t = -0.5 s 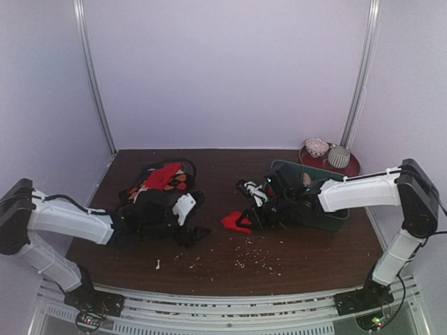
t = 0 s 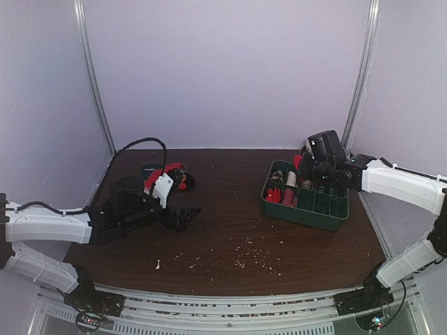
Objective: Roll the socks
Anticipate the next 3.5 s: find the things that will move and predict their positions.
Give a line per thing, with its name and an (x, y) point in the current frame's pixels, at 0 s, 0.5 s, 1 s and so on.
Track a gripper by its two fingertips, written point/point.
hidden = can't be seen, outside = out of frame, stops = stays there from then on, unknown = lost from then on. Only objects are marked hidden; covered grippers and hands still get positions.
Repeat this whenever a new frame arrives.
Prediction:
rolled red sock: (299, 162) (301, 179) (303, 196) (304, 203) stops
left gripper: (201, 209)/(183, 174) (203, 214)/(185, 184) (206, 220)/(188, 194) (207, 223)/(190, 200) (208, 225)/(191, 202) (209, 227)/(193, 204) (208, 223)/(190, 200) (204, 207)/(187, 176)
right gripper: (298, 170)/(302, 156) (299, 184)/(304, 177) (301, 198)/(307, 198) (300, 204)/(307, 208) (299, 203)/(307, 208) (301, 202)/(309, 207) (297, 193)/(325, 204) (301, 190)/(332, 198)

